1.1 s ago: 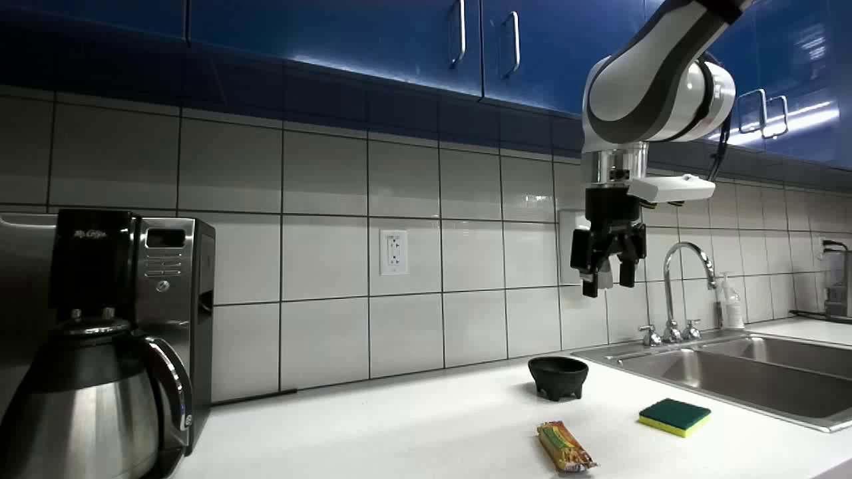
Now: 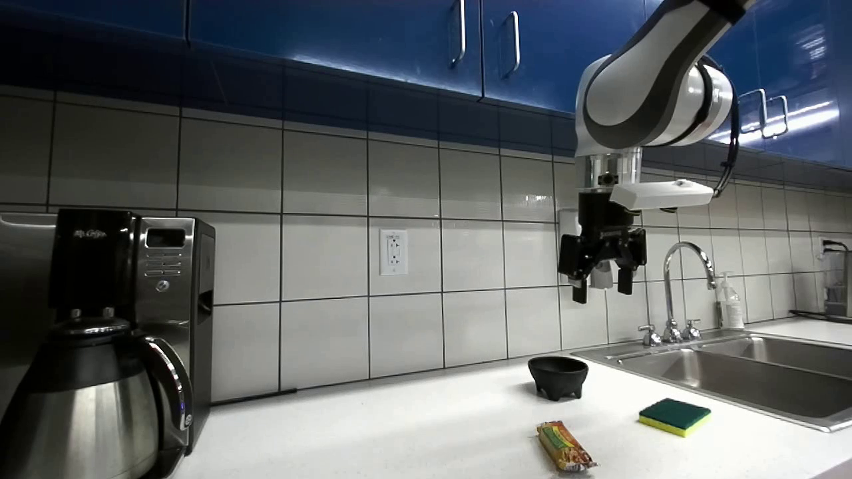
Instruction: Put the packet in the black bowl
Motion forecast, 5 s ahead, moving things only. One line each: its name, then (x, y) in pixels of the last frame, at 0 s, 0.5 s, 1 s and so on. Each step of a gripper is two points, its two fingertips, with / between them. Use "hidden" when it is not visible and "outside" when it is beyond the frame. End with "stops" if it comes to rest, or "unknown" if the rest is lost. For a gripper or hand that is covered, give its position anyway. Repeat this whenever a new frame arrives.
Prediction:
colorful snack packet: (564, 446) (564, 446) (564, 446) (564, 446) (564, 446) (564, 446) (564, 446) (564, 446) (566, 446) (565, 441) (558, 424)
gripper: (621, 292)/(582, 302) (613, 312)/(563, 323) (611, 340)/(556, 350) (614, 371)/(559, 384) (601, 386)/(546, 399) (595, 400)/(537, 411) (594, 417)/(536, 428) (593, 427)/(535, 438) (588, 442)/(546, 450) (576, 444)/(551, 449) (565, 426)/(540, 430)

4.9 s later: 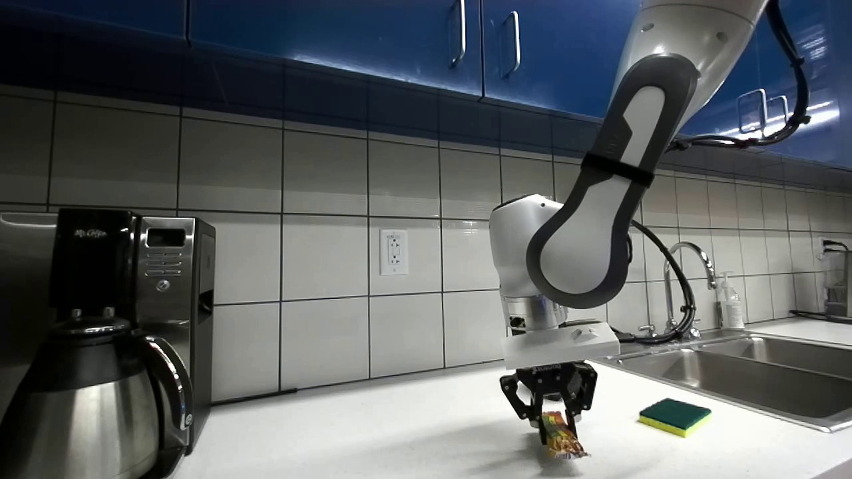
colorful snack packet: (560, 434) (551, 399) (552, 371) (560, 351) (564, 346) (572, 345) (571, 349) (570, 357) (566, 365) stops
gripper: (569, 435)/(544, 439) (559, 401)/(535, 404) (560, 371)/(537, 373) (568, 348)/(547, 350) (571, 344)/(552, 348) (579, 344)/(561, 348) (581, 350)/(563, 353) (578, 358)/(560, 361) (586, 352)/(548, 357) (583, 345)/(543, 352) (588, 341)/(548, 348)

